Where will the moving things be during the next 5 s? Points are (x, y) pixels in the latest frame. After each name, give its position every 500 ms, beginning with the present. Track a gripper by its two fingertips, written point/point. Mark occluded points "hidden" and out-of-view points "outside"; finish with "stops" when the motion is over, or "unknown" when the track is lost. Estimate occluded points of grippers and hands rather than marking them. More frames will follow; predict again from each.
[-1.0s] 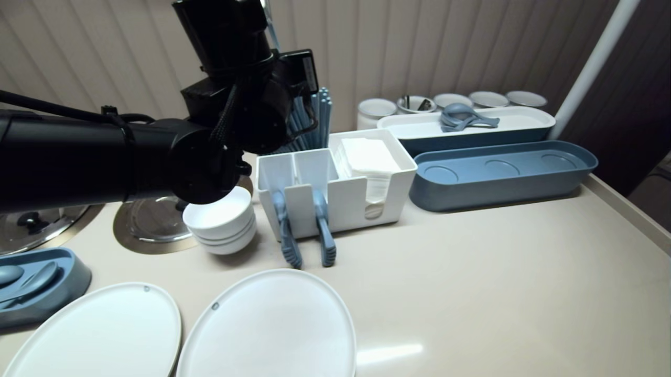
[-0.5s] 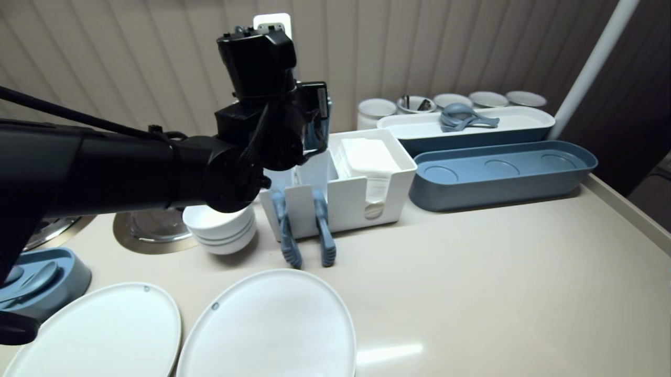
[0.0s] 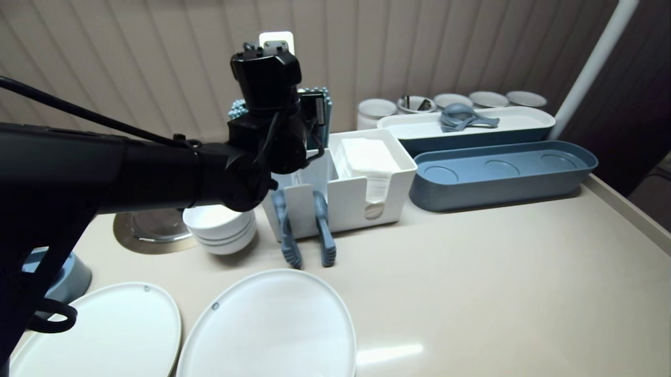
robot's left gripper: (297, 83)/(312, 83) (277, 72)/(320, 69) (255, 48)/(316, 42) (231, 59)/(304, 64) (105, 64)/(160, 71) outside outside outside outside outside outside

